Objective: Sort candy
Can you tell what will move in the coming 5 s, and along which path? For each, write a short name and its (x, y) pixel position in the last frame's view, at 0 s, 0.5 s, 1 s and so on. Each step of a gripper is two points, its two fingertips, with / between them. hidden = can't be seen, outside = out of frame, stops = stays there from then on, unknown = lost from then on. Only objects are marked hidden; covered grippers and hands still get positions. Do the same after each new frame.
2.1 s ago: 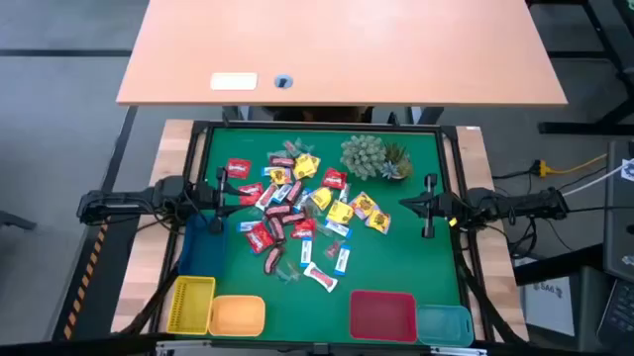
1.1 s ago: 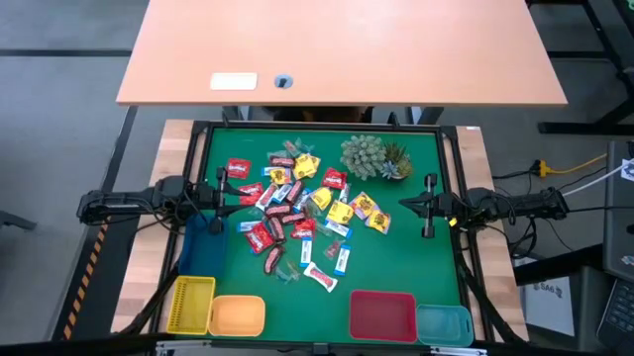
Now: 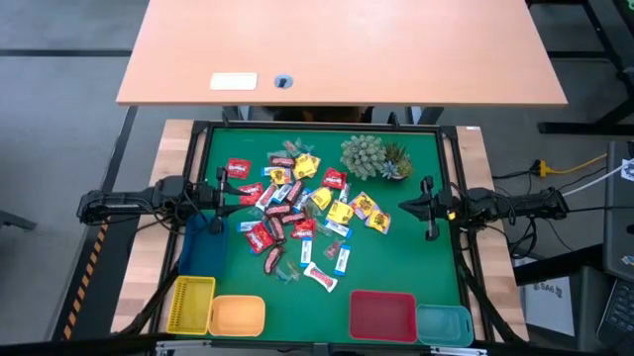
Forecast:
yellow candy packet: (378, 222) (378, 222) (378, 222) (378, 222) (378, 222) (378, 222) (378, 222) (377, 226) (379, 250) (395, 293) (429, 326)
robot's right gripper: (399, 206)/(399, 206) (410, 206)/(406, 198) (406, 208)/(401, 195) (381, 221)/(381, 207) (380, 224)/(381, 211) (382, 222)/(384, 210) (384, 224)/(385, 216) (384, 227)/(384, 226) (374, 250)/(374, 250) (397, 298)/(397, 298) (440, 336)/(440, 336)

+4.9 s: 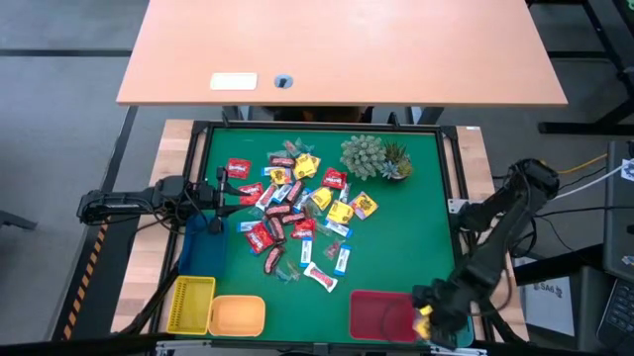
yellow candy packet: (426, 325) (442, 329) (444, 323) (446, 318) hidden hidden hidden (428, 332) hidden hidden hidden
robot's right gripper: (433, 332)/(433, 332) (449, 332)/(449, 332) (452, 328)/(453, 325) (453, 330)/(454, 318) (448, 331)/(453, 322) (432, 336)/(438, 327) (435, 342)/(440, 332) (432, 352)/(436, 342) (441, 341)/(447, 332) (438, 345)/(442, 335) (437, 344)/(444, 328)

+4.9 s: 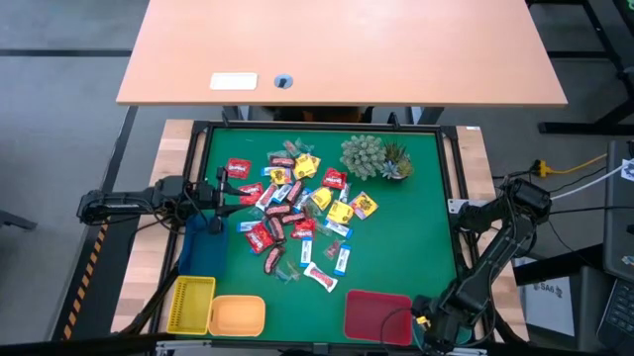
teal plastic bin: (442, 325) (443, 317) (444, 306) stops
robot's right gripper: (437, 343)/(443, 330) (442, 329)/(456, 307) (452, 318)/(470, 296) (436, 323)/(448, 299) (396, 298)/(410, 276) (354, 250)/(365, 225) (351, 213)/(364, 191) (359, 220)/(367, 198) (363, 216)/(368, 202) (366, 210)/(367, 208) (370, 216)/(370, 215)

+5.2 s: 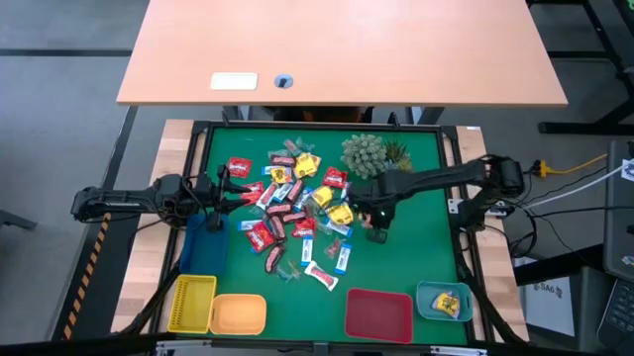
yellow candy packet: (367, 215) (402, 274) hidden hidden hidden hidden (436, 299) stops
robot's left gripper: (251, 192)/(250, 200) (251, 193)/(249, 202) (251, 193)/(249, 202) (251, 191)/(250, 200) (262, 198)/(260, 207) (289, 209)/(286, 219) (293, 224)/(290, 232) (287, 225)/(284, 233) (282, 230)/(278, 236) (281, 224)/(275, 230) (280, 224)/(274, 228)
robot's right gripper: (378, 229)/(378, 228) (414, 285)/(415, 283) (450, 311)/(450, 309) (450, 315)/(452, 306) (447, 317)/(450, 303) (446, 319)/(449, 306) (422, 318)/(424, 305) (395, 302)/(400, 291) stops

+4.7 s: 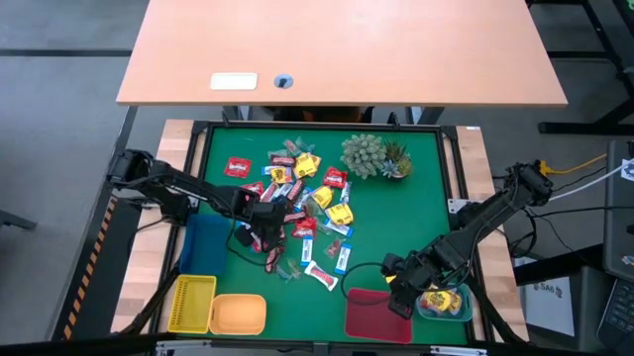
brown candy bar: (276, 229) (276, 229) hidden hidden hidden hidden hidden hidden hidden (206, 243) (206, 243)
robot's left gripper: (281, 224)/(275, 229) (278, 224)/(272, 228) (285, 225)/(279, 229) (285, 227)/(282, 230) (290, 226)/(290, 226) (262, 235)/(262, 235) (226, 240)/(226, 240) (201, 246)/(201, 246) (201, 236)/(200, 242) (207, 235)/(207, 244) (260, 235)/(259, 245)
robot's right gripper: (393, 301)/(398, 290) (393, 301)/(397, 290) (391, 300)/(396, 289) (382, 294)/(388, 283) (373, 278)/(377, 266) (370, 273)/(374, 261) (366, 277)/(370, 264) (362, 280)/(365, 267) (355, 268)/(358, 255) (354, 259)/(352, 246) (351, 262)/(345, 250)

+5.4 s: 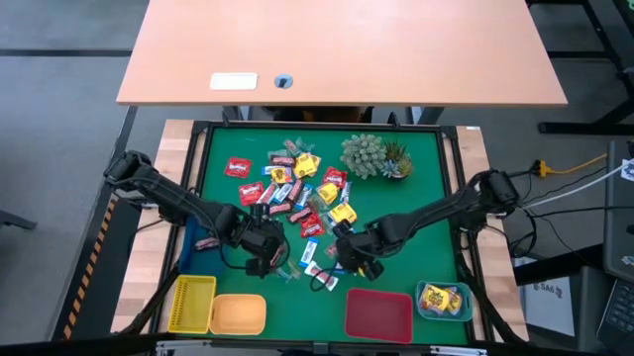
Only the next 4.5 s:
blue and white candy bar: (343, 259) (343, 259) (343, 260) (343, 262) (342, 264) (344, 267) (351, 284) (357, 301) hidden hidden
robot's left gripper: (276, 237)/(276, 247) (277, 237)/(276, 247) (277, 237)/(276, 247) (277, 237)/(276, 247) (277, 237)/(277, 247) (279, 238)/(279, 248) (281, 239)/(281, 249) (284, 240)/(284, 250) (284, 240)/(284, 250) (290, 240)/(291, 250)
robot's right gripper: (348, 261)/(340, 251) (349, 261)/(341, 252) (345, 262)/(337, 254) (345, 258)/(337, 250) (352, 263)/(343, 254) (351, 261)/(347, 257) (354, 260)/(349, 255) (361, 292)/(357, 286) (379, 313)/(376, 305) (384, 316)/(379, 300)

